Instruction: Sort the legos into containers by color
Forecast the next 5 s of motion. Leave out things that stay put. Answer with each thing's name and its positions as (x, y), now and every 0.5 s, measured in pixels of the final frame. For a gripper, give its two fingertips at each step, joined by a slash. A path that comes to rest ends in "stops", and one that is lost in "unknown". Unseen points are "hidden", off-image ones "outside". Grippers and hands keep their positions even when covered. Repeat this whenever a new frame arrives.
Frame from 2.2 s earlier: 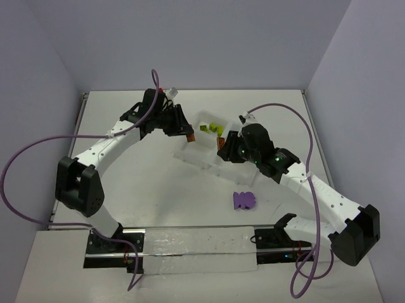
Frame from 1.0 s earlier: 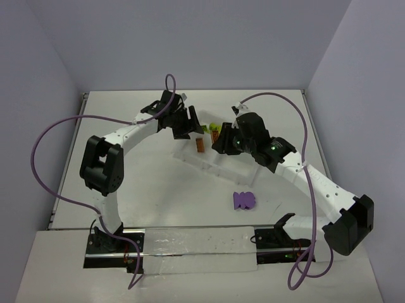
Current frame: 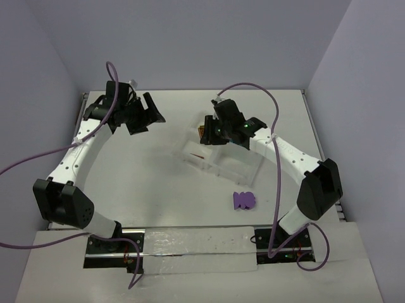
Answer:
orange lego plate: (202, 133) (197, 146) (193, 150) stops
rounded purple lego: (251, 200) (251, 200) (251, 200) (250, 200) (242, 201) (230, 201) (230, 201) (230, 201) (230, 201) (223, 193) (215, 186)
purple lego brick: (243, 201) (243, 201) (243, 201) (242, 201) hidden hidden (230, 194) (230, 194) hidden hidden (208, 182)
curved purple lego: (237, 201) (237, 201) (237, 201) (236, 200) hidden hidden (230, 188) (230, 188) hidden hidden (203, 177)
robot's left gripper: (148, 129)/(164, 120) (144, 132)/(160, 124) (146, 134)/(162, 126) (146, 138)/(162, 129) (146, 143)/(161, 134) (145, 144)/(161, 135) (145, 145)/(160, 137) (145, 147)/(160, 138) (146, 147)/(161, 138) (149, 148)/(164, 140) (177, 161)/(188, 156)
robot's right gripper: (202, 142)/(209, 142) (199, 144)/(214, 143) (237, 179)/(253, 182) (238, 200)/(258, 207) (221, 202)/(240, 203) (209, 197)/(228, 194) (220, 197)/(241, 193) (222, 201)/(242, 196) (224, 200)/(238, 196) (214, 200)/(228, 194) (206, 192)/(220, 184)

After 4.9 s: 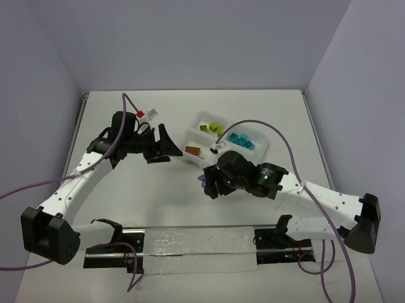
rounded purple lego: (216, 186) (215, 186) (213, 186) (213, 186) (210, 182) (201, 173) (201, 158) (200, 145) (199, 138) (207, 138) (228, 141)
purple lego brick: (208, 182) (207, 183) (206, 183) (206, 183) (204, 178) (199, 167) (196, 153) (194, 141) (192, 134) (190, 132) (183, 129)
curved purple lego: (204, 177) (202, 178) (201, 178) (202, 177) (200, 173) (196, 161) (191, 148) (188, 137) (186, 130) (183, 128) (176, 126)
robot's left gripper: (170, 159)/(182, 153) (190, 171)/(199, 167) (201, 174)/(209, 170) (205, 177)/(208, 175) (204, 175)/(207, 174) (196, 164)/(199, 162) (184, 140)/(186, 137) (184, 134)/(186, 131) (185, 133)/(186, 129) (182, 131)/(182, 127) (175, 128)/(176, 125)
robot's right gripper: (206, 191)/(220, 184) (205, 192)/(219, 184) (204, 192)/(218, 184) (205, 191)/(219, 183) (205, 190)/(220, 182) (204, 183)/(224, 173) (212, 149)/(226, 152) (204, 138)/(211, 144) (198, 136)/(201, 140) (203, 141)/(204, 143) (228, 140)/(234, 142)

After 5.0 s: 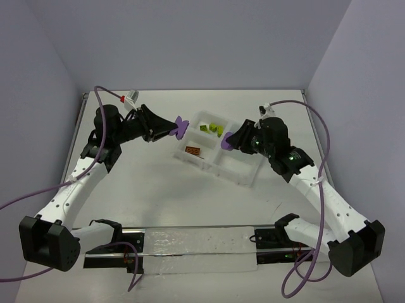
rounded purple lego: (228, 141) (235, 155) (227, 161) (223, 162) stops
purple lego brick: (183, 129) (181, 132) (182, 134) (185, 136) (186, 137) (187, 142) (204, 152) (232, 161) (239, 167) (241, 167) (243, 168)
curved purple lego: (176, 126) (174, 129) (175, 130) (178, 131) (180, 132) (181, 134) (181, 133) (186, 133) (204, 142) (224, 152) (231, 164)
robot's left gripper: (175, 128)/(176, 125) (172, 131)/(175, 128) (173, 132)/(176, 129) (177, 134)/(180, 131) (180, 134)/(181, 132) (179, 135)/(180, 134) (179, 135)/(180, 134) (183, 135)/(187, 133) (199, 142)/(204, 141) (223, 153)/(228, 152) (227, 156)/(243, 155)
robot's right gripper: (228, 140)/(234, 142) (237, 155)/(244, 156) (224, 146)/(240, 148) (197, 133)/(206, 132) (187, 135)/(192, 134) (182, 139)/(184, 138) (200, 149)/(204, 149) (232, 156)/(240, 157) (231, 152)/(251, 155) (258, 140)/(280, 147) (263, 143)/(285, 151)

